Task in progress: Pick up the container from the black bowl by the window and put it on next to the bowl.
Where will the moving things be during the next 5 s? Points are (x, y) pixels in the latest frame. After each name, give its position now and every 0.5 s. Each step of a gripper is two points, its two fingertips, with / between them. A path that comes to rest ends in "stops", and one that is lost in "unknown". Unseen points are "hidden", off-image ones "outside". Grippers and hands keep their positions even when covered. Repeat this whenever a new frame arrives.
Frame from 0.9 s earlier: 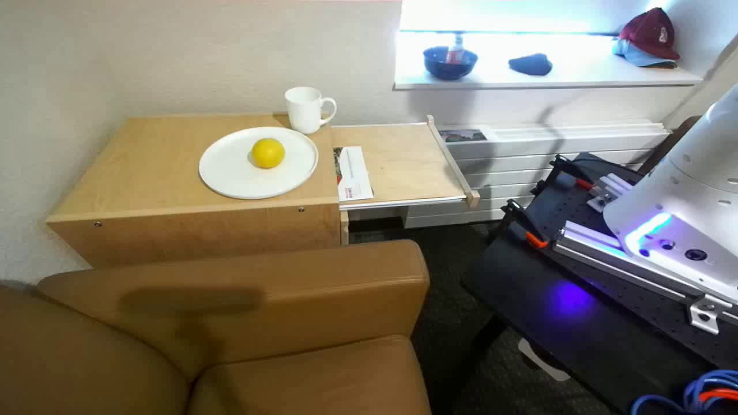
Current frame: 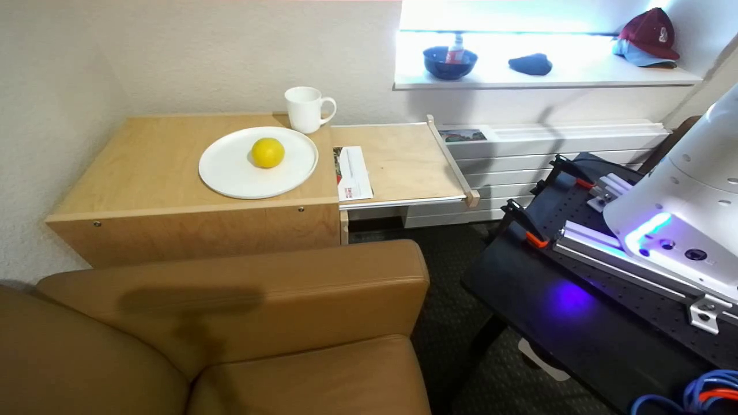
gripper: outside outside outside outside (505, 7)/outside (497, 10)/(468, 1) (487, 34)/(460, 29) (468, 39)/(443, 32) (471, 47)/(446, 42) (471, 52)/(447, 47) (467, 54)/(448, 50)

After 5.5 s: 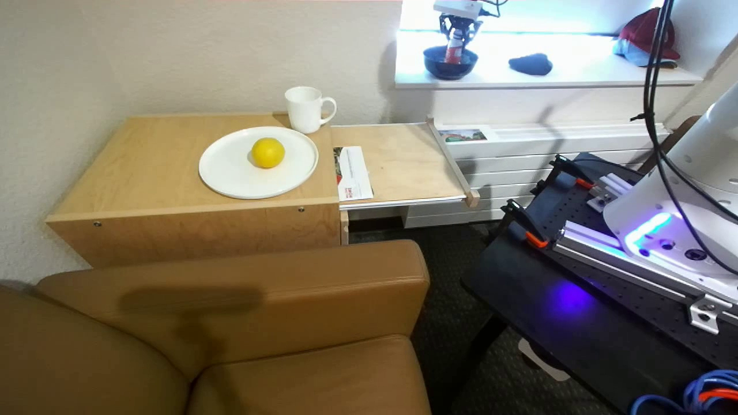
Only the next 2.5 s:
small red and white bottle: (454, 52) (475, 24) (496, 36) (503, 50) (499, 54) (494, 53)
gripper: (463, 51)/(449, 48) (482, 26)/(469, 21) (506, 35)/(493, 32) (511, 53)/(501, 49) (504, 57)/(497, 51) (499, 57)/(490, 49)

